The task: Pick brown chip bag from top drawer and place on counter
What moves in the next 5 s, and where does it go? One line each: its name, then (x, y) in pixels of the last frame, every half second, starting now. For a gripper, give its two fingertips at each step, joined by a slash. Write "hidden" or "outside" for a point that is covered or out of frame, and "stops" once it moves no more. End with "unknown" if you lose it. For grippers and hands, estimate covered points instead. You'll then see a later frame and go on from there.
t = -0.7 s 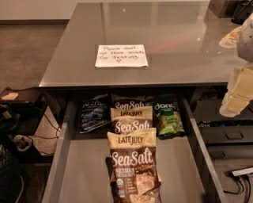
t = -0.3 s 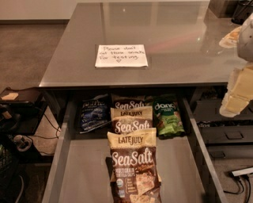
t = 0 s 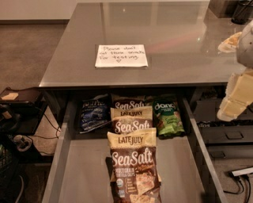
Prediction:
robot gripper: (219, 48)/(222, 118) (202, 69)/(200, 134) (182, 89)/(178, 149) (162, 108)/(157, 163) (148, 120)/(145, 171) (144, 122)/(142, 172) (142, 124)/(141, 173) (140, 128)/(140, 172) (137, 132)/(138, 165) (135, 137)/(135, 158) (136, 139)/(136, 152)

